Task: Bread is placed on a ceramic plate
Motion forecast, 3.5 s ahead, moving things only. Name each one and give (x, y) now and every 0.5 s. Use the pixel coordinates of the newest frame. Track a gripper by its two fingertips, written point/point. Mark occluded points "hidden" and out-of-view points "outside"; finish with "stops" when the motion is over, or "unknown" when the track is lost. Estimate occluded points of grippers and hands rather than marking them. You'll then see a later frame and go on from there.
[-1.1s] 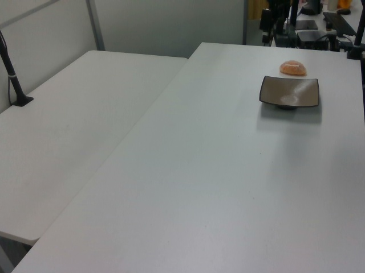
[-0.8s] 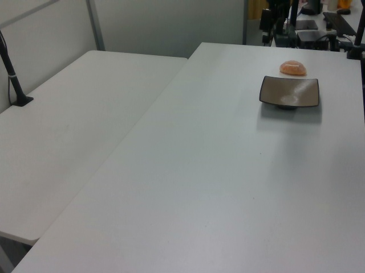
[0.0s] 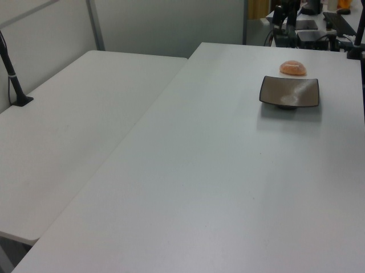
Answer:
bread roll: (293, 68) (293, 68) (293, 68) (291, 62) (285, 50) (284, 74) (285, 91) (286, 94)
gripper: (289, 25)/(277, 35) (292, 38)/(284, 51) (293, 62)/(287, 76) (291, 66)/(289, 71) (285, 40)/(282, 44) (283, 72)/(280, 77) (284, 77)/(278, 88) (280, 55)/(269, 66)

